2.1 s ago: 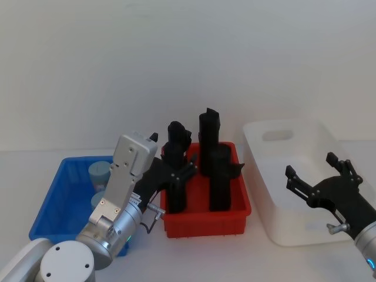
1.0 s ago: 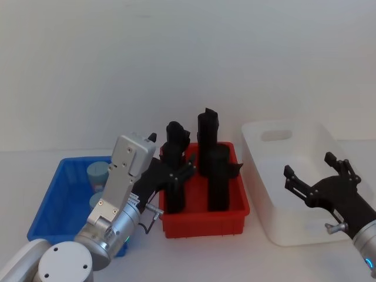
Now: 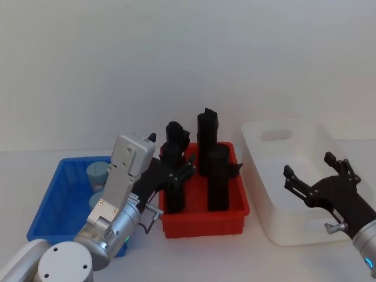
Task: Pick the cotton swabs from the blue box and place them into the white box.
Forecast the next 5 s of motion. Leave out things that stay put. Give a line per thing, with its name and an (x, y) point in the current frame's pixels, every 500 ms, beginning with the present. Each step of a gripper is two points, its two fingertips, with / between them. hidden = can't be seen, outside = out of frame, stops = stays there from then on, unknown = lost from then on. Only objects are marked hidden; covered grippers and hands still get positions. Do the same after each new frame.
robot's right gripper: (288, 170)/(327, 157) (288, 170)/(327, 157) (283, 170)/(321, 156) (254, 174)/(289, 155) (209, 171)/(242, 149) (218, 163)/(253, 143) (223, 172)/(257, 152) (217, 172)/(251, 154) (212, 171)/(245, 155) (205, 171)/(237, 155) (198, 170)/(228, 152)

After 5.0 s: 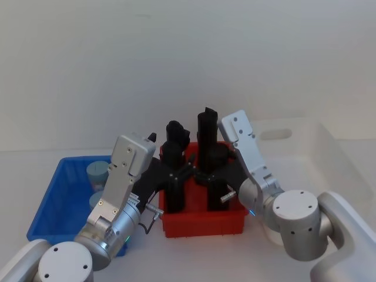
black roll of bags: (219, 177) (218, 177) (217, 175) (218, 156) (223, 115) (260, 71) (325, 41) (334, 38) (308, 68) (333, 80) (325, 83)
robot's left gripper: (154, 139)/(191, 158) (154, 139)/(191, 158) (154, 139)/(191, 158) (154, 139)/(191, 158) (154, 139)/(191, 158) (154, 139)/(191, 158) (154, 139)/(191, 158) (154, 139)/(191, 158) (154, 139)/(191, 158) (147, 137)/(185, 156) (115, 144)/(153, 162)
robot's right gripper: (198, 170)/(228, 152) (199, 167)/(221, 154) (201, 165)/(217, 156) (198, 150)/(214, 141) (207, 105)/(225, 97) (250, 59)/(270, 50) (315, 28)/(340, 18) (322, 26)/(347, 17) (296, 56)/(318, 48) (319, 68)/(341, 60) (322, 70)/(344, 64)

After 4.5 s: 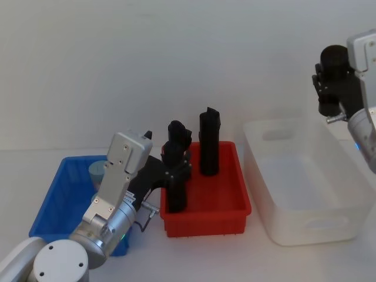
black roll of bags: (333, 80) (325, 83) (318, 86) (311, 89) (307, 92) (304, 95) (300, 149) (290, 176) (284, 171) stops
robot's left gripper: (147, 137)/(185, 156) (115, 144)/(153, 162) (93, 161)/(131, 178) (94, 171)/(131, 188) (95, 180)/(131, 196) (89, 186)/(123, 202) (84, 187)/(118, 203) (83, 187)/(117, 204) (82, 187)/(116, 204) (77, 184)/(110, 200) (80, 180)/(112, 195)
robot's right gripper: (319, 68)/(341, 60) (322, 70)/(344, 64) (308, 72)/(329, 66) (301, 75)/(322, 69) (297, 78)/(318, 72) (294, 81)/(314, 75) (287, 83)/(319, 73) (282, 85)/(323, 73) stops

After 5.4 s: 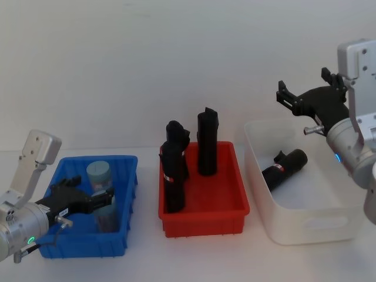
cotton swab jar with blue lid: (106, 211) (106, 211) (106, 211) (106, 211) (106, 211) (107, 211) (107, 207) (109, 182) (116, 143) (136, 119) (147, 115)
robot's left gripper: (79, 181)/(110, 194) (83, 190)/(114, 201) (87, 194)/(117, 205) (88, 198)/(117, 208) (91, 199)/(119, 210) (96, 201)/(115, 208) (97, 201)/(116, 208) (99, 172)/(119, 181) (107, 127)/(128, 139) (125, 106)/(146, 120) (140, 100)/(161, 115)
robot's right gripper: (283, 85)/(323, 73) (283, 85)/(323, 73) (283, 85)/(323, 73) (283, 85)/(323, 73) (283, 85)/(323, 73) (283, 85)/(323, 73) (283, 85)/(323, 73) (283, 85)/(323, 73) (281, 85)/(322, 72) (263, 85)/(303, 70) (247, 95)/(285, 76)

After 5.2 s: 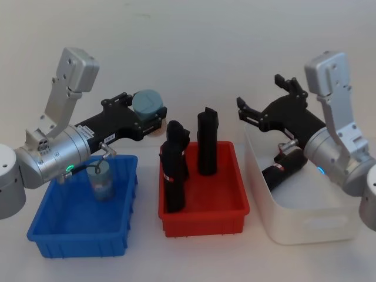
cotton swab jar with blue lid: (151, 113) (160, 104) (174, 100) (179, 102) (187, 102) (192, 105) (193, 106) (194, 106) (196, 106) (198, 105) (225, 108)
robot's left gripper: (142, 98)/(162, 113) (151, 88)/(171, 104) (163, 85)/(182, 102) (169, 87)/(188, 103) (180, 87)/(198, 104) (184, 89)/(202, 106) (186, 91)/(205, 108) (186, 91)/(205, 108) (186, 92)/(205, 109) (182, 89)/(209, 114) (182, 89)/(209, 113)
robot's right gripper: (240, 102)/(276, 80) (216, 125)/(246, 96) (199, 132)/(226, 100) (196, 128)/(223, 97) (191, 129)/(218, 99) (189, 128)/(216, 98) (184, 126)/(212, 96) (186, 119)/(204, 100) (186, 118)/(204, 99) (188, 117)/(206, 98) (214, 118)/(234, 102)

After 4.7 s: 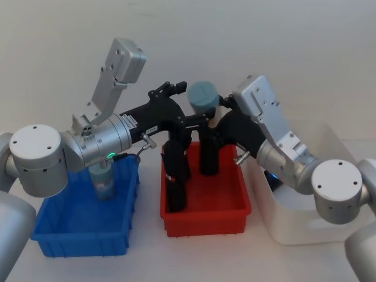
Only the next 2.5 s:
cotton swab jar with blue lid: (206, 106) (238, 109) (274, 114) (294, 148) (306, 169) (306, 169)
robot's right gripper: (198, 117)/(216, 99) (228, 119)/(248, 104) (265, 123)/(287, 112) (296, 132)/(332, 124) (327, 143)/(368, 142) (341, 150)/outside

